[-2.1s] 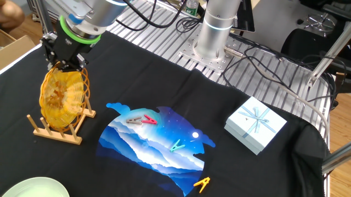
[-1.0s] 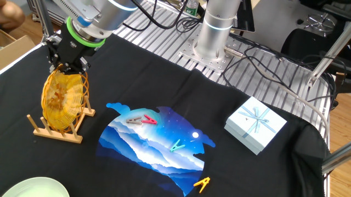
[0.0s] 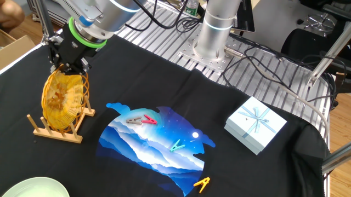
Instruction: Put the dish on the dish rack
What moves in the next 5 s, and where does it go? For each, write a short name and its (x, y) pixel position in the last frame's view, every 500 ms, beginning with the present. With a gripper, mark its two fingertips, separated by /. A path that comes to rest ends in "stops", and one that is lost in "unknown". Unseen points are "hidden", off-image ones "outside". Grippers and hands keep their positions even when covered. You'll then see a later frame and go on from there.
yellow wicker dish: (65, 100) (65, 100) (65, 100) (66, 102) (68, 103) (70, 103) (71, 103) (73, 104) (74, 108) stops
gripper: (56, 74)/(54, 72) (56, 74)/(54, 73) (56, 74)/(55, 72) (58, 75)/(57, 74) (64, 80)/(54, 70) (73, 85)/(50, 63) (75, 85)/(53, 64) (78, 86)/(57, 66) (82, 90)/(61, 68) (85, 94)/(64, 72) (89, 95)/(69, 73)

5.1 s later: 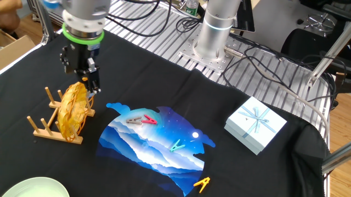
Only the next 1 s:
gripper: (89, 95)/(69, 73) (92, 92)/(72, 71) (92, 80)/(72, 64)

